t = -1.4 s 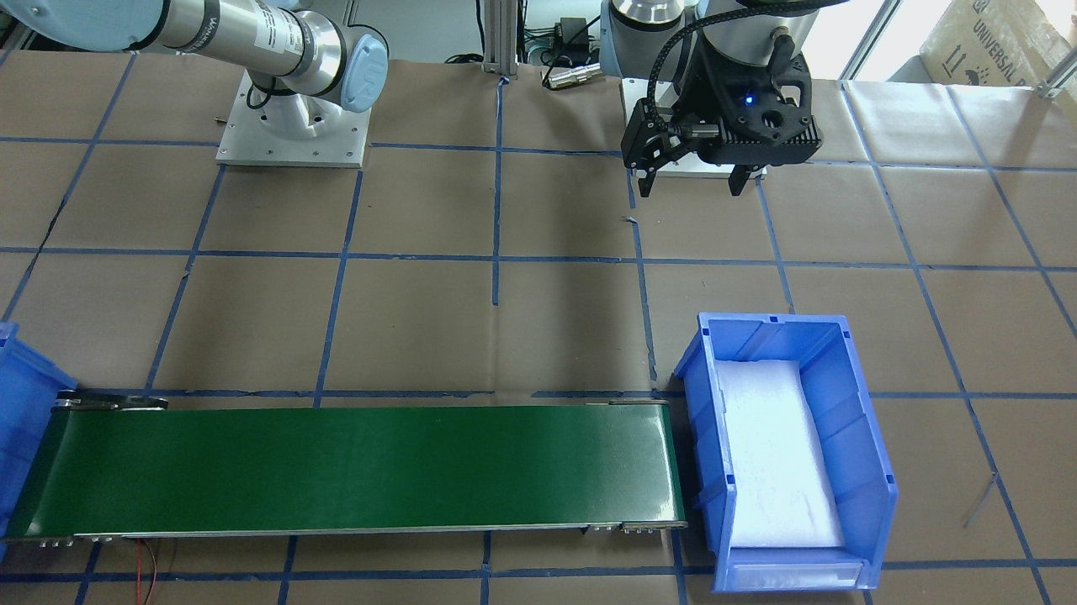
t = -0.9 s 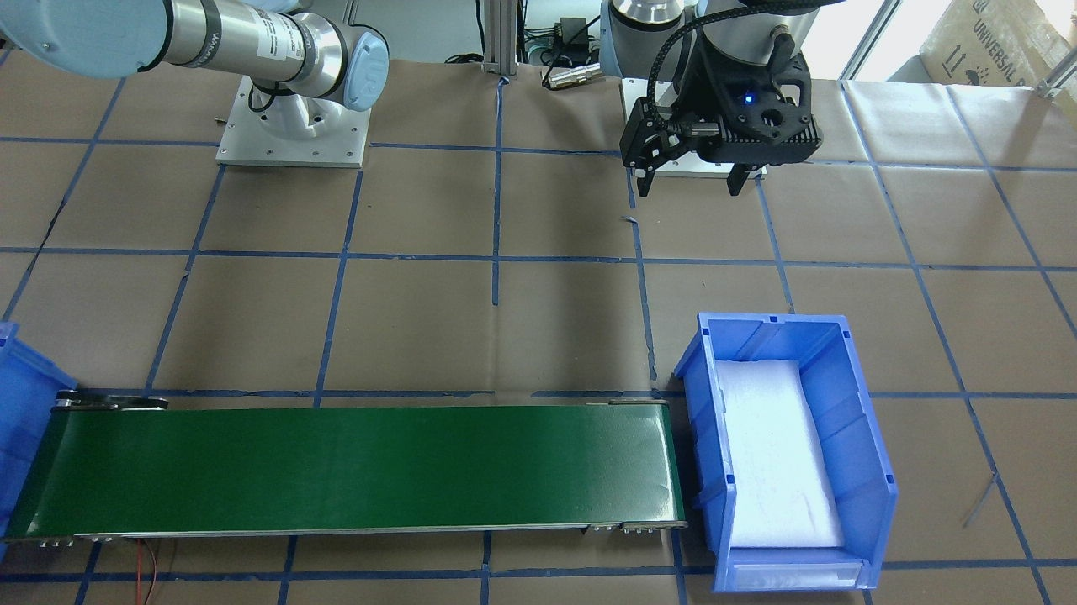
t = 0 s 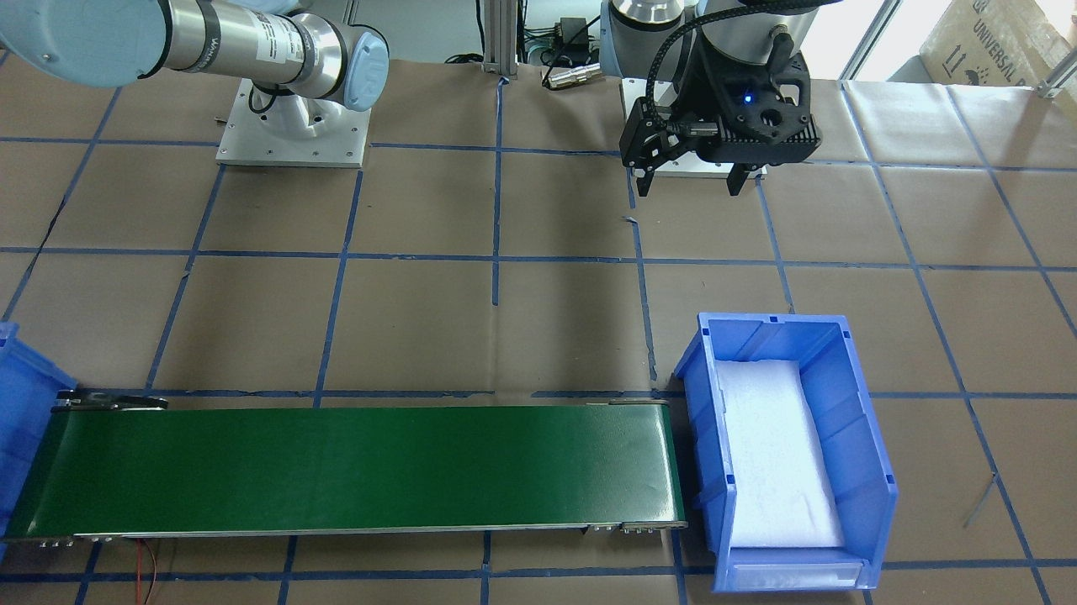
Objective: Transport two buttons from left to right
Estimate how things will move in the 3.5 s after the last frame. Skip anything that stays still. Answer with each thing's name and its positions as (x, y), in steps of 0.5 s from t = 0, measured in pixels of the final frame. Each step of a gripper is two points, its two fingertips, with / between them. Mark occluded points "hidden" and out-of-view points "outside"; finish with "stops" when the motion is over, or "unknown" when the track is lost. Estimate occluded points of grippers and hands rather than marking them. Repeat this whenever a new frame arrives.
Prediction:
robot's right gripper: outside outside outside (221, 347)/(128, 356) (302, 267)/(214, 270) (299, 251)/(214, 253) stops

